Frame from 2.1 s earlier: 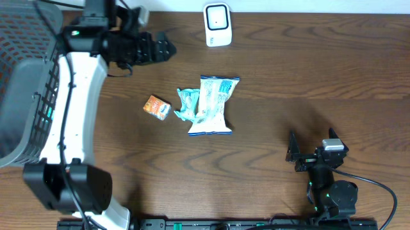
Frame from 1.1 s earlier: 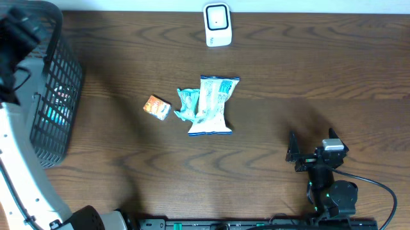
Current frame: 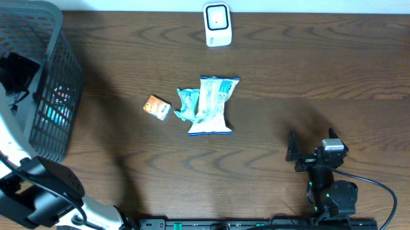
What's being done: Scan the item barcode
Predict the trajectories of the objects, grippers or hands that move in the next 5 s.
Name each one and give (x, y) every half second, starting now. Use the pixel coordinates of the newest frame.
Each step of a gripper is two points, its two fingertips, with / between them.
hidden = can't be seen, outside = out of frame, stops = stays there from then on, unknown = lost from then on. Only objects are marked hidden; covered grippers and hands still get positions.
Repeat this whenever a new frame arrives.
small teal tissue pack: (56, 114) (56, 114) (56, 114) (56, 114) (56, 114) hidden hidden (108, 23) (133, 44) (171, 75) (183, 77)
robot's left gripper: (18, 105)/(34, 74) (34, 118)/(49, 89) (44, 122)/(56, 98) (54, 125)/(62, 110) (59, 120)/(60, 118) (35, 100)/(36, 97) outside (67, 28)/(70, 25) (154, 44)/(158, 43) (169, 73)/(174, 73) (168, 80)/(186, 79)

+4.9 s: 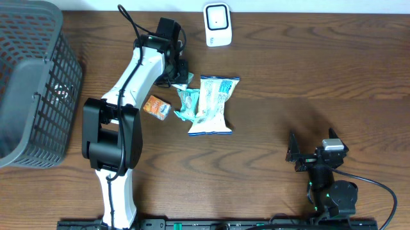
robot's left gripper: (170, 80)/(184, 80) (151, 50)/(172, 48) (96, 31)/(128, 23) (46, 40)/(78, 21) outside/(21, 40) outside/(21, 49) outside/(29, 58) (20, 86)/(51, 76) (36, 92)/(63, 85) (47, 97)/(72, 90) (43, 100)/(62, 96)

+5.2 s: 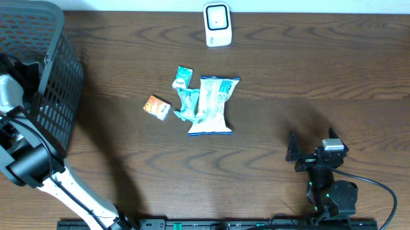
dark green box with round white logo: hidden hidden (18, 37) (68, 43) (117, 50) (149, 63) (153, 76) (156, 79) (161, 88) stops
robot's left gripper: (43, 102)/(59, 97) (37, 101)/(54, 94) (6, 44)/(26, 34) (50, 14)/(74, 8) (116, 40)/(136, 38) (141, 72)/(159, 70) (144, 80)/(161, 78) (146, 80)/(163, 78) (148, 87)/(172, 84) (118, 51)/(155, 49) (49, 105)/(88, 85)

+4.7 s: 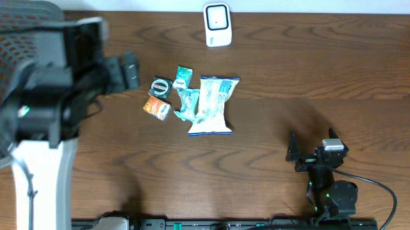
robot's left gripper: (92, 70)/(132, 64) (45, 120)/(84, 97) (47, 123)/(85, 99) stops
robot's right gripper: (291, 132)/(326, 129) (291, 132)/(326, 129) (274, 139)/(297, 131) (287, 143)/(295, 127) (293, 115)/(315, 100) (237, 98)/(261, 87) (223, 94)/(252, 87) (234, 88)/(239, 87) (229, 78)/(233, 78) (220, 81)/(220, 81) (226, 96)/(226, 96)

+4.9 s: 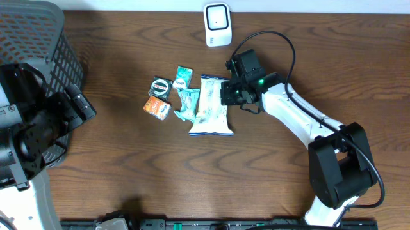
white snack bag with blue edges: (214, 105) (214, 106) (213, 106) (217, 107) (216, 111) (219, 114) (227, 113) (229, 114) (230, 114) (229, 114) (228, 112)
robot's right gripper: (224, 95)/(224, 95) (228, 83)/(228, 83) (214, 113)/(214, 113) (228, 118)/(228, 118) (227, 111)/(228, 111) (226, 130)/(226, 130) (256, 104)/(256, 104) (223, 110)/(227, 110) (232, 134)/(238, 133) (220, 101)/(230, 100) (218, 101)/(229, 100)

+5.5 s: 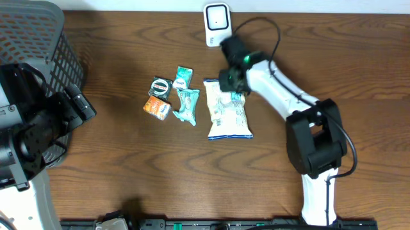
white snack bag with blue edges: (227, 109) (227, 109) (227, 110) (226, 102) (225, 96) stops
robot's right gripper: (225, 83)/(237, 84) (229, 91)/(242, 91) (225, 125)/(236, 123) (221, 113)/(233, 112) (237, 104)/(252, 104) (223, 104)/(238, 103) (224, 111)/(247, 110) (225, 82)/(255, 81) (235, 68)/(264, 67) (237, 73)/(262, 77) (228, 83)/(248, 89)

